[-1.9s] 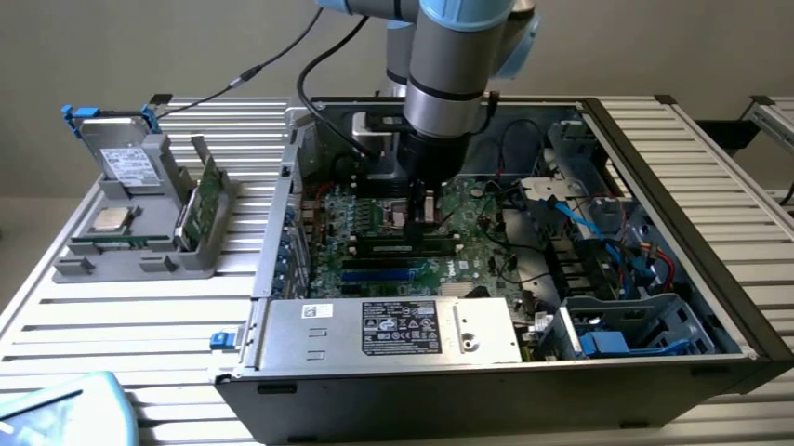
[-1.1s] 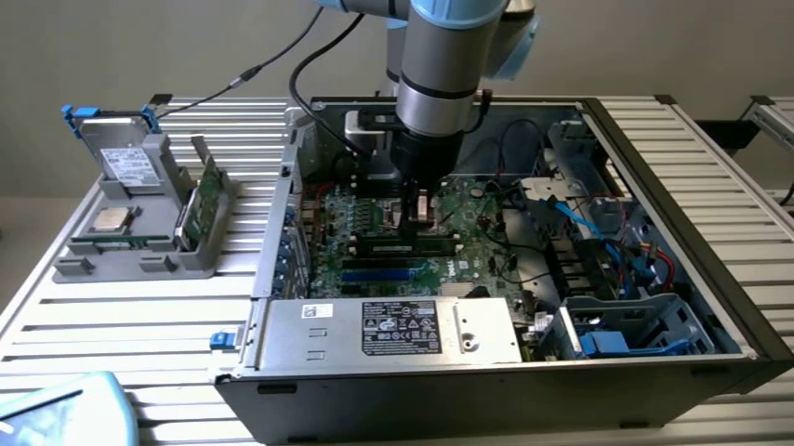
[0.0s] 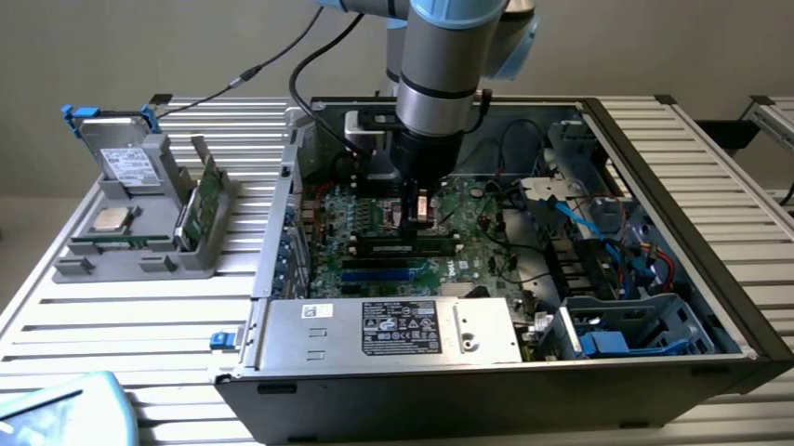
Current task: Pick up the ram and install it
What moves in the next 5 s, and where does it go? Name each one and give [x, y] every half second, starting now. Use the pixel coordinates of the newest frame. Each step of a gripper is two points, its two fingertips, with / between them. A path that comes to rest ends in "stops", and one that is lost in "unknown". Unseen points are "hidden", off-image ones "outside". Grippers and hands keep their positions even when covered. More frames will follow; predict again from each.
gripper: [407, 233]/[407, 233] [407, 233]/[407, 233] [408, 233]/[408, 233] [420, 235]/[420, 235] [430, 236]/[430, 236] stops

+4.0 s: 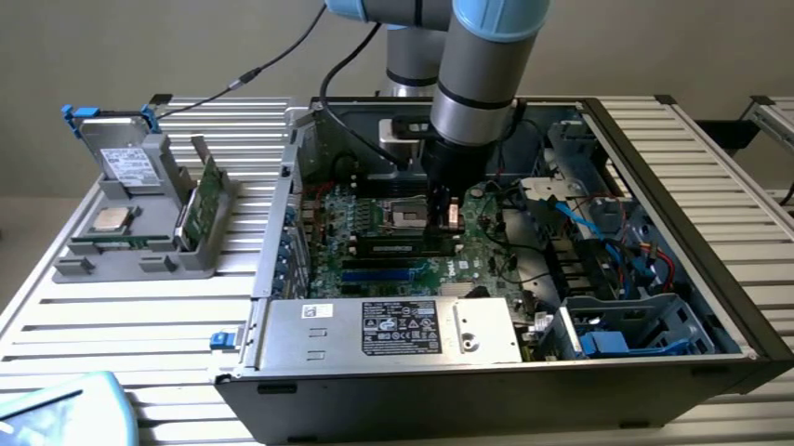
gripper: [431, 239]/[431, 239] [431, 240]/[431, 240] [431, 240]/[431, 240] [430, 239]/[430, 239] [428, 239]/[428, 239] [422, 239]/[422, 239] [415, 238]/[415, 238] [409, 237]/[409, 238] [403, 237]/[403, 237] stops

